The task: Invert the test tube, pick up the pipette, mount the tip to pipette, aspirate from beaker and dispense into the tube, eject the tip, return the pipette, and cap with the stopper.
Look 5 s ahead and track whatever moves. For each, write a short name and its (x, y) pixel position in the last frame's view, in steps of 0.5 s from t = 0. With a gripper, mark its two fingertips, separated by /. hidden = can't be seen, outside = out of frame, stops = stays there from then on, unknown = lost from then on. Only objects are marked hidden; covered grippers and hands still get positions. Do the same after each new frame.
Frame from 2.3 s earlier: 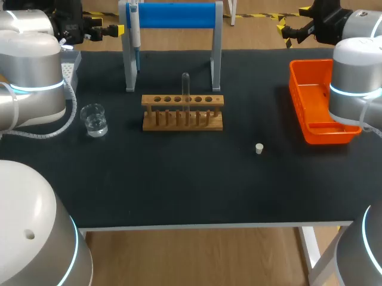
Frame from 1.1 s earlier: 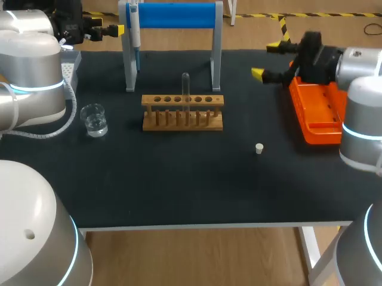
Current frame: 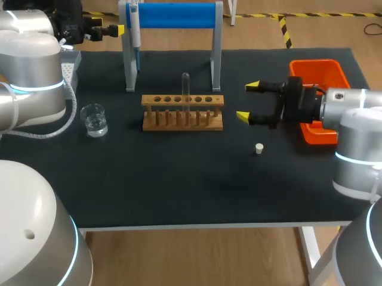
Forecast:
robot's left gripper: (103, 21)/(122, 27) (115, 42)/(134, 54) (120, 80)/(138, 95) (125, 92)/(143, 111) stops
robot's right gripper: (235, 113)/(243, 89) (235, 113)/(243, 89) (235, 113)/(243, 89) (236, 113)/(243, 89) (235, 113)/(243, 89) (235, 113)/(243, 89) (221, 110)/(225, 86) (203, 97)/(204, 76) (195, 94)/(193, 75) (191, 95)/(188, 82) (186, 93)/(183, 83)

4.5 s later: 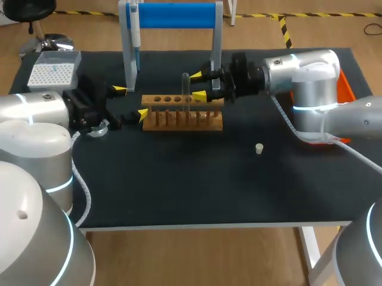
clear glass test tube: (186, 97) (186, 97) (186, 97) (186, 97) (186, 95) (186, 93) (186, 91) (186, 88) (186, 85) (188, 82) (189, 80)
robot's right gripper: (191, 95)/(188, 82) (186, 93)/(183, 83) (182, 93)/(180, 84) (180, 93)/(178, 84) (179, 92)/(177, 85) (178, 89)/(178, 85) (179, 82)/(178, 78) (179, 78)/(178, 74) (178, 74)/(177, 70) (179, 70)/(178, 65) (181, 66)/(180, 62)

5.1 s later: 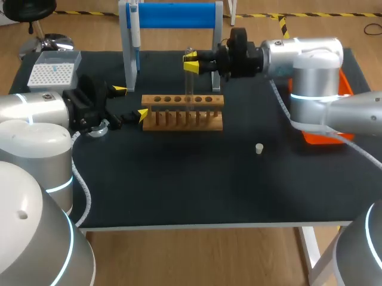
clear glass test tube: (189, 79) (193, 80) (198, 81) (203, 84) (208, 89) (212, 94) (212, 97) stops
robot's left gripper: (127, 92)/(146, 110) (127, 92)/(146, 110) (127, 92)/(146, 110) (127, 92)/(146, 110) (127, 92)/(146, 110) (127, 92)/(146, 110) (127, 92)/(146, 110) (127, 92)/(146, 110) (137, 76)/(154, 101) (138, 71)/(153, 104) (146, 77)/(157, 111)
robot's right gripper: (182, 65)/(181, 61) (186, 66)/(186, 62) (188, 64)/(188, 60) (196, 62)/(196, 62) (198, 72)/(198, 76) (200, 74)/(200, 78) (199, 76)/(199, 81) stops

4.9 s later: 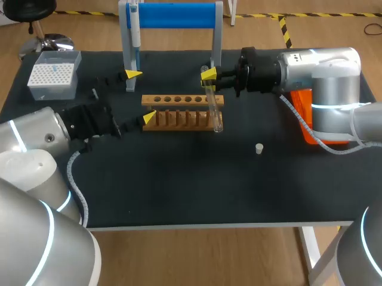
robot's left gripper: (142, 75)/(154, 109) (154, 86)/(163, 113) (177, 105)/(174, 122) (196, 104)/(189, 124) (209, 112)/(202, 133) (219, 111)/(213, 131) (222, 109)/(216, 129) (219, 107)/(213, 127) (221, 101)/(216, 118) (223, 102)/(218, 121) (223, 104)/(220, 118)

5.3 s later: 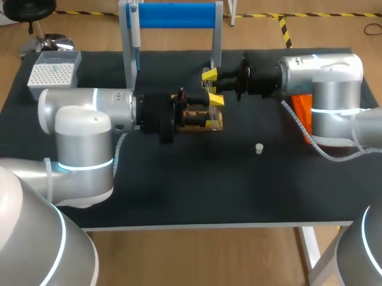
robot's right gripper: (200, 78)/(200, 83) (200, 78)/(200, 83) (200, 71)/(200, 89) (203, 71)/(204, 92) (232, 83)/(235, 91) (238, 92)/(242, 94) (232, 97)/(239, 93) (227, 113)/(235, 99) (222, 122)/(232, 105) (215, 118)/(226, 100) (212, 119)/(222, 102)

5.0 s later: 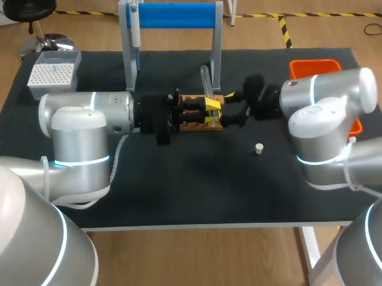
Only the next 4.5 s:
clear glass test tube: (210, 96) (210, 96) (210, 96) (210, 96) (209, 94) (201, 87) (198, 81) (198, 84) (196, 81) (194, 77)
robot's left gripper: (221, 109)/(220, 114) (221, 109)/(220, 114) (221, 109)/(220, 114) (221, 109)/(220, 114) (221, 109)/(220, 114) (210, 88)/(210, 95) (212, 70)/(212, 78) (212, 68)/(213, 75) (201, 56)/(202, 61) (201, 52)/(202, 57)

